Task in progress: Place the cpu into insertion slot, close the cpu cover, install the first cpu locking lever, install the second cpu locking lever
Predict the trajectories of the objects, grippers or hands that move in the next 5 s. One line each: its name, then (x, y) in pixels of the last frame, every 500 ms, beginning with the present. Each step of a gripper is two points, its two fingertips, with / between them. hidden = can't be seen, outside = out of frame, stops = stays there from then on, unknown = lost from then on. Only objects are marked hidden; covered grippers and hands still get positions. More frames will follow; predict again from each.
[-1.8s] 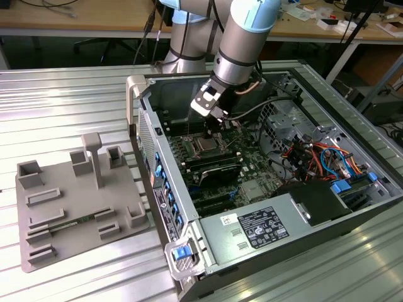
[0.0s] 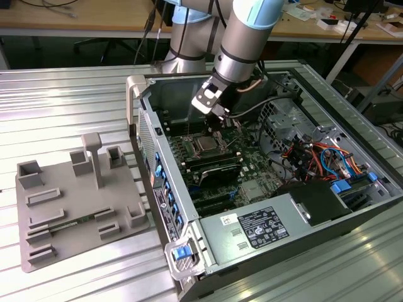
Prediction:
gripper: (207, 135)/(207, 134) (208, 133)/(208, 132) (209, 130)/(209, 130) (210, 125)/(210, 125) (211, 122)/(211, 122) (211, 120)/(211, 120) (211, 120)/(211, 120) (211, 120)/(211, 120) (215, 120)/(214, 120) (221, 120)/(221, 119) (228, 119)/(228, 119)

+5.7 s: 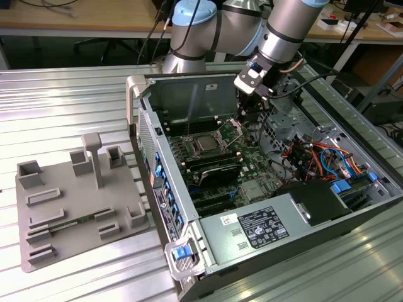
gripper: (239, 118)/(239, 118) (244, 120)/(244, 120) (243, 123)/(243, 123) (243, 124)/(243, 124) (243, 124)/(243, 124) (240, 123)/(240, 123) (238, 124)/(238, 123) (236, 124)/(236, 124) (233, 124)/(233, 124) stops

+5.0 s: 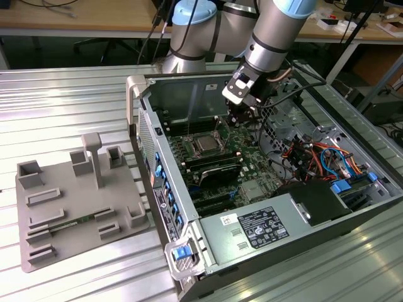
metal CPU socket cover: (222, 132) (216, 137) (210, 142) stops
gripper: (230, 125)/(230, 124) (229, 125)/(228, 124) (227, 125)/(227, 125) (227, 125)/(227, 125) (227, 125)/(227, 125) (226, 126)/(226, 125) (225, 126)/(225, 126) (224, 127)/(224, 127) (224, 127)/(224, 127) (222, 128)/(221, 128) (218, 131)/(217, 130)

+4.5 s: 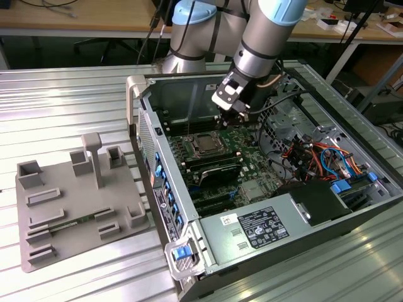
gripper: (222, 128)/(221, 128) (218, 131)/(217, 130) (215, 135)/(215, 134) (210, 137)/(210, 137) (206, 140)/(206, 140) (204, 142)/(204, 142) (203, 144)/(203, 144) (205, 144)/(205, 144) (205, 143)/(205, 143) (208, 139)/(208, 139) (213, 136)/(213, 136)

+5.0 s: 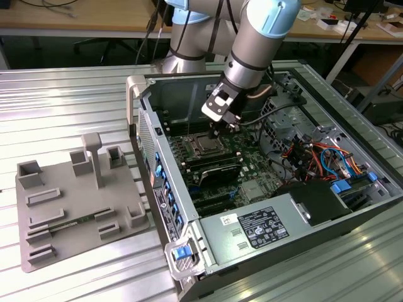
gripper: (213, 136)/(213, 136) (213, 135)/(213, 134) (213, 134)/(213, 134) (212, 135)/(212, 134) (212, 135)/(212, 135) (209, 135)/(209, 135) (205, 136)/(205, 136) stops

